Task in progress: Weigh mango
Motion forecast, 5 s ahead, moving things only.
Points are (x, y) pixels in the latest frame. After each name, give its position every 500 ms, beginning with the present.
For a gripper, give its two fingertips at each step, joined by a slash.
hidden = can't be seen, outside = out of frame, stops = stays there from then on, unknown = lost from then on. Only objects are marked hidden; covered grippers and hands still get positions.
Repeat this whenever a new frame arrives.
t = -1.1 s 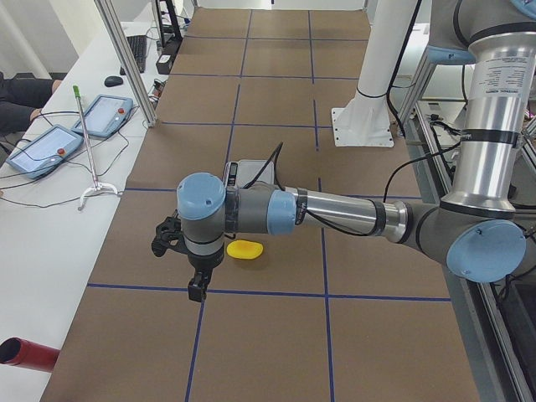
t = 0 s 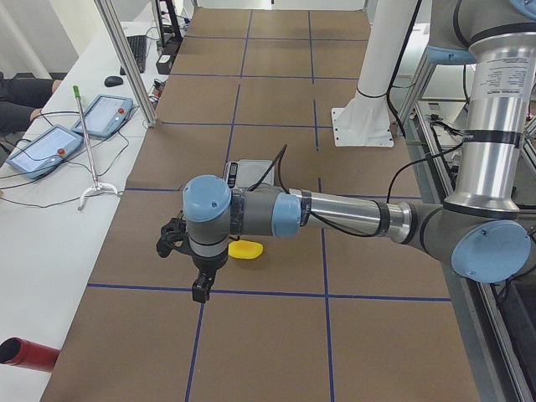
yellow mango: (245, 250) (245, 250) (245, 250) (245, 250) (245, 246) (245, 233) (246, 219) (250, 194) (254, 169) stops
black robot gripper: (200, 301)/(204, 287) (209, 280)/(213, 267) (218, 259)/(221, 248) (227, 257)/(229, 246) (233, 257)/(235, 246) (236, 243)/(238, 233) (240, 229)/(241, 219) (244, 204)/(245, 194) (249, 178)/(250, 169) (240, 182)/(242, 173) (232, 187)/(234, 178)

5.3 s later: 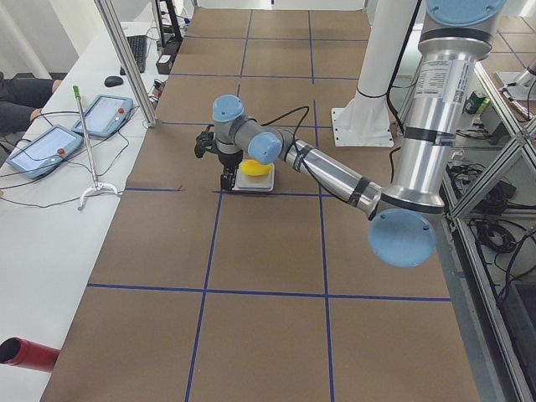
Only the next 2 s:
black robot gripper: (227, 189)/(229, 180) (217, 235)/(220, 224) (207, 280)/(210, 267) (204, 293)/(208, 280) (204, 293)/(208, 280)

